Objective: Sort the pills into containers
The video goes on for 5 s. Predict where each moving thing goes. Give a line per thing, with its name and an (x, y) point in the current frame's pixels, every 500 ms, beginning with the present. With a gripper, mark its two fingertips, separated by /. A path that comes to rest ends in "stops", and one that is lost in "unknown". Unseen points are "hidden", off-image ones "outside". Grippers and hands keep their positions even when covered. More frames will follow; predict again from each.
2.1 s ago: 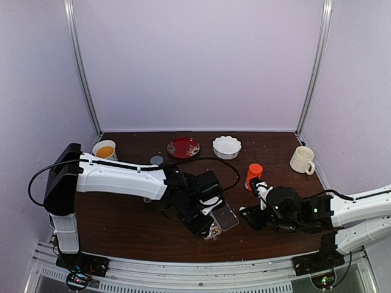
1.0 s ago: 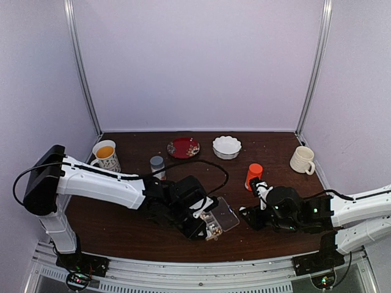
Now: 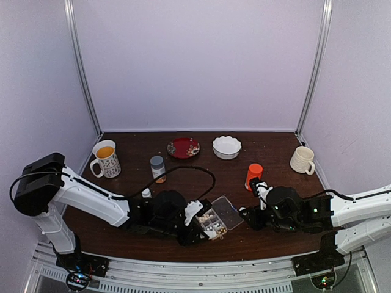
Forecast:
small white pill bottle: (209, 234) (210, 230) (213, 210) (219, 188) (222, 182) (221, 182) (221, 184) (223, 197) (226, 196) (226, 189) (226, 179)
white bottle cap: (243, 210) (243, 210) (242, 201) (245, 183) (239, 182) (236, 182) (234, 180) (233, 194) (235, 195) (234, 188) (235, 178)
robot's left gripper: (204, 234)/(208, 238) (206, 230)/(209, 234) (209, 212)/(211, 217) (217, 185)/(216, 190) (219, 183)/(216, 188) (219, 183)/(216, 188) (220, 185)/(217, 190) (220, 197)/(217, 201) (224, 197)/(221, 199) (221, 193)/(219, 197) (224, 176)/(223, 185)
robot's right gripper: (241, 213)/(246, 211) (240, 213)/(245, 211) (235, 205)/(238, 202) (242, 186)/(243, 181) (235, 191)/(235, 184) (233, 189)/(233, 182) (230, 188)/(230, 180) (231, 203)/(230, 193) (233, 202)/(232, 192) (229, 199)/(229, 190) (229, 183)/(231, 179)

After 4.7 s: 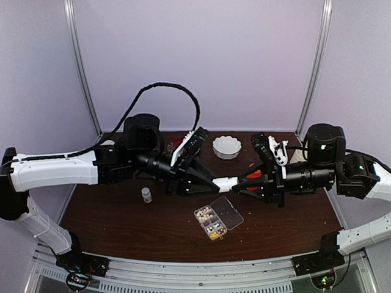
small white pill bottle: (225, 184) (227, 173) (229, 163) (224, 161) (221, 170) (219, 184) (218, 187) (217, 188) (216, 186) (214, 183) (214, 181)
white bottle cap: (234, 183) (236, 172) (238, 162) (231, 160) (228, 167) (226, 181) (225, 185) (225, 185) (223, 185) (222, 181) hidden
robot's left gripper: (223, 184)/(221, 190) (226, 169)/(226, 178) (226, 157)/(226, 167) (219, 157)/(220, 167) (217, 175)/(216, 182) (215, 188)/(213, 192) (213, 191)/(212, 195) (213, 191)/(212, 196) (212, 192)/(210, 197) (212, 176)/(212, 183) (210, 176)/(210, 185)
robot's right gripper: (230, 192)/(230, 184) (231, 177)/(234, 175) (230, 169)/(235, 176) (257, 184)/(258, 171) (241, 195)/(239, 163) (234, 194)/(231, 167) (227, 196)/(223, 175) (225, 193)/(222, 181) (222, 195)/(221, 185) (221, 179)/(223, 176) (218, 181)/(221, 184)

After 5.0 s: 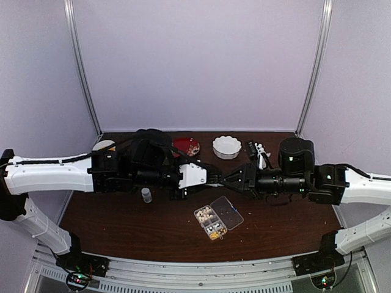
small white pill bottle: (214, 181) (216, 172) (220, 172) (217, 185) (215, 198) (215, 200) (215, 200) (215, 201) (214, 201) (221, 198) (250, 188)
white bottle cap: hidden (224, 173) (226, 172) (224, 185) (224, 198) (224, 200) (224, 200) (223, 200) (223, 200) (229, 196) (254, 185)
robot's left gripper: (211, 176)/(211, 185) (213, 165)/(214, 173) (217, 168)/(217, 175) (215, 183)/(214, 192) (213, 198)/(211, 207) (213, 199)/(211, 207) (213, 199)/(211, 207) (212, 199)/(210, 208) (212, 201)/(210, 209) (205, 183)/(203, 217) (160, 156)/(176, 174)
robot's right gripper: (218, 181)/(221, 184) (222, 174)/(223, 179) (241, 149)/(240, 166) (256, 163)/(260, 147) (234, 203)/(233, 179) (224, 213)/(222, 192) (222, 211)/(220, 194) (220, 207)/(219, 197) (219, 206)/(219, 196) (225, 203)/(226, 194) (253, 189)/(257, 185)

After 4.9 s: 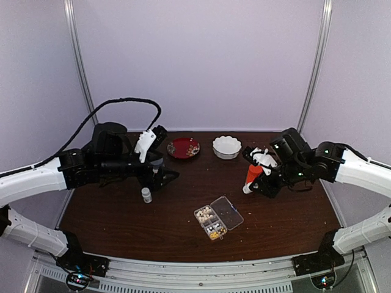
small white pill bottle: (250, 187) (255, 196) (252, 197) (252, 198) (252, 200) hidden hidden hidden hidden hidden hidden
clear pill organizer with hinged lid: (219, 217) (219, 217) (219, 217) (219, 217) (219, 217) (219, 217) (219, 217) (218, 217) (216, 218) (215, 221) (213, 223)
robot's left gripper: (164, 156)/(179, 175) (117, 149)/(140, 158) (109, 150)/(134, 157) (122, 157)/(145, 167) (149, 178)/(165, 185) (169, 208)/(182, 214) (185, 221)/(185, 221) (195, 225)/(195, 225) (200, 226)/(200, 226) stops
robot's right gripper: (251, 188)/(255, 183) (256, 195)/(261, 191) (251, 196)/(255, 193) (247, 201)/(257, 194) (248, 194)/(255, 188) (244, 207)/(248, 203) (243, 211)/(243, 211) (239, 216)/(239, 216) (230, 216)/(230, 216) (221, 223)/(221, 223) (213, 227)/(213, 227)

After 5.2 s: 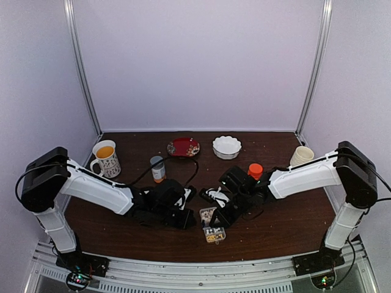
robot's left gripper: (196, 223)/(197, 223) (197, 217)/(208, 220) (194, 219)/(204, 222) (193, 227)/(193, 227) (203, 228)/(203, 228) (209, 227)/(209, 227) (208, 226)/(208, 226) (173, 188)/(188, 192) (105, 152)/(129, 156) (89, 153)/(114, 159) (87, 154)/(111, 159)
robot's right gripper: (211, 226)/(211, 226) (211, 226)/(211, 226) (211, 226)/(211, 226) (211, 225)/(211, 225) (211, 224)/(211, 224) (213, 222)/(213, 222) (224, 211)/(224, 211) (242, 178)/(253, 171) (279, 154)/(305, 146) (299, 161)/(323, 161) (297, 154)/(318, 156)

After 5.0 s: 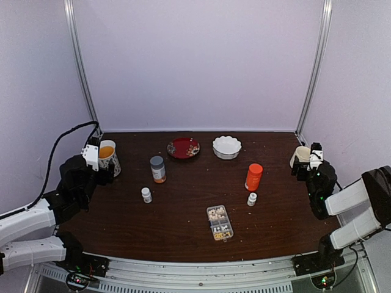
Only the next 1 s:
robot's left gripper: (86, 154)/(111, 159) (83, 155)/(105, 159) (76, 159)/(95, 160)

